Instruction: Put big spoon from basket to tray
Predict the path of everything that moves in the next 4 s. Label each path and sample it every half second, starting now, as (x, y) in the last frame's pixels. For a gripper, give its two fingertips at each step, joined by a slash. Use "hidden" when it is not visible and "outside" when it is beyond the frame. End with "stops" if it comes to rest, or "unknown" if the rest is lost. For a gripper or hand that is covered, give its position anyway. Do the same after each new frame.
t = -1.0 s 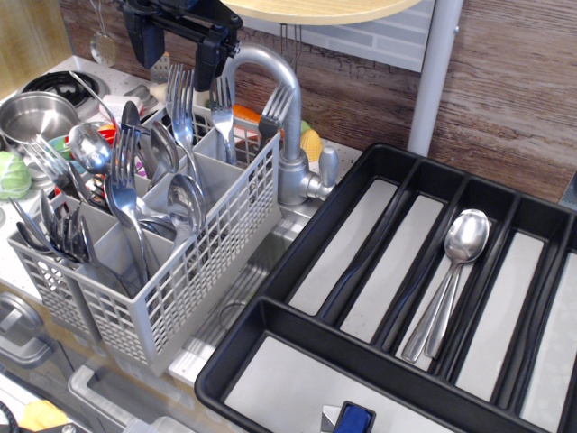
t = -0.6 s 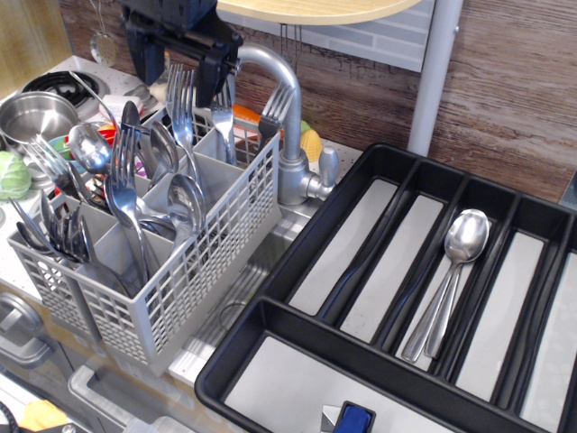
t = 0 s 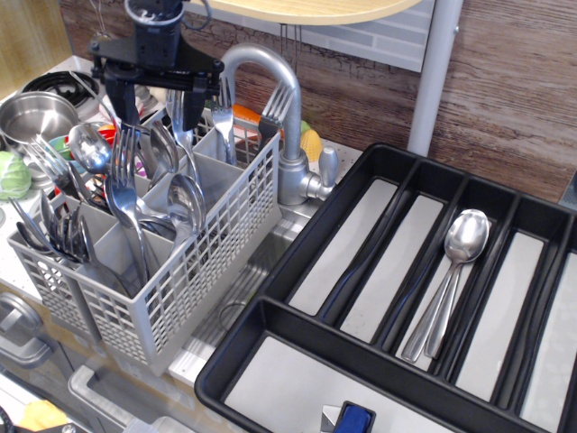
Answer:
big silver spoon: (149, 188) (149, 183) (148, 162) (147, 141) (214, 133) (298, 128) (382, 124) (424, 186) (448, 217)
black robot gripper: (124, 121)/(190, 130) (129, 133)/(185, 137) (145, 118)/(184, 122) (162, 102)/(182, 108) (237, 93)/(254, 96) (326, 84)/(344, 86) (416, 76)/(435, 76) (455, 135)/(474, 133) (469, 163)/(488, 159)

